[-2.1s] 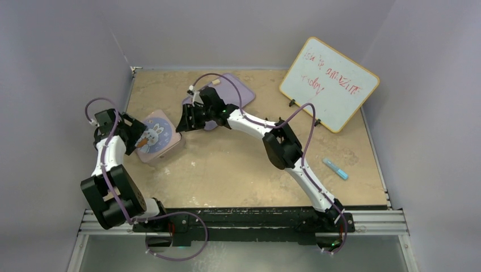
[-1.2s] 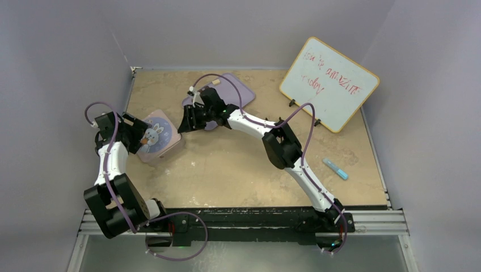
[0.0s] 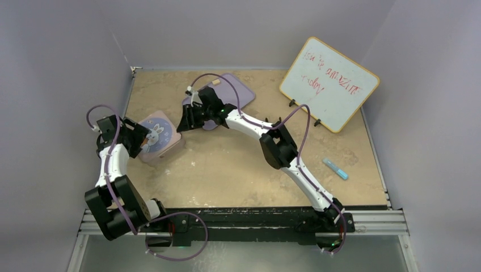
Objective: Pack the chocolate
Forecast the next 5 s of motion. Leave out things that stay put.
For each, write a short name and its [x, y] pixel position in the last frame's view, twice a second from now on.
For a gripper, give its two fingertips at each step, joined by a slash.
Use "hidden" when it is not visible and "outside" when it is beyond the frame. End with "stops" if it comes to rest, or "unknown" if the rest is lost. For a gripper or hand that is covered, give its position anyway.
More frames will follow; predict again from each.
robot's left gripper: [140, 147]/[149, 132] [129, 151]/[140, 135] [139, 152]/[146, 142] [139, 156]/[147, 143] [137, 158]/[146, 145] [138, 160]/[147, 147] [139, 160]/[147, 147] [142, 162]/[150, 150] [140, 164]/[147, 153] [141, 159]/[148, 147] [141, 157]/[148, 144]

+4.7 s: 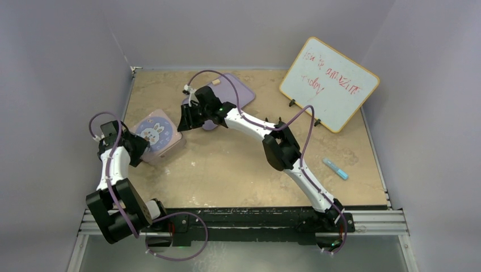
robot's left gripper: [141, 158]/[148, 146] [141, 155]/[148, 144] [138, 156]/[145, 143] [136, 152]/[143, 138] [136, 142]/[143, 130] [141, 149]/[148, 137] [137, 154]/[145, 142] [137, 155]/[145, 143] [129, 153]/[137, 140] [131, 131]/[134, 125] [133, 132]/[137, 125]

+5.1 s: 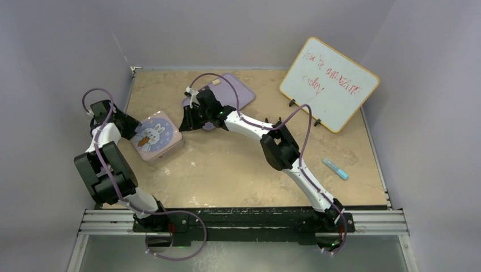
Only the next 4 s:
robot's left gripper: [136, 131]/[140, 124] [152, 115]/[155, 111] [146, 119]/[150, 115] [125, 132]/[130, 127] [125, 135]/[130, 130] [133, 120]/[148, 107] [174, 122]/[190, 118] [186, 127]/[203, 130] [186, 125]/[202, 130]
robot's right gripper: [180, 131]/[183, 130] [181, 132]/[184, 131] [182, 133]/[185, 132] [184, 135]/[187, 134] [183, 133]/[187, 132] [189, 128]/[204, 123] [219, 116]/[240, 111] [255, 126]/[277, 122] [256, 133]/[278, 129]

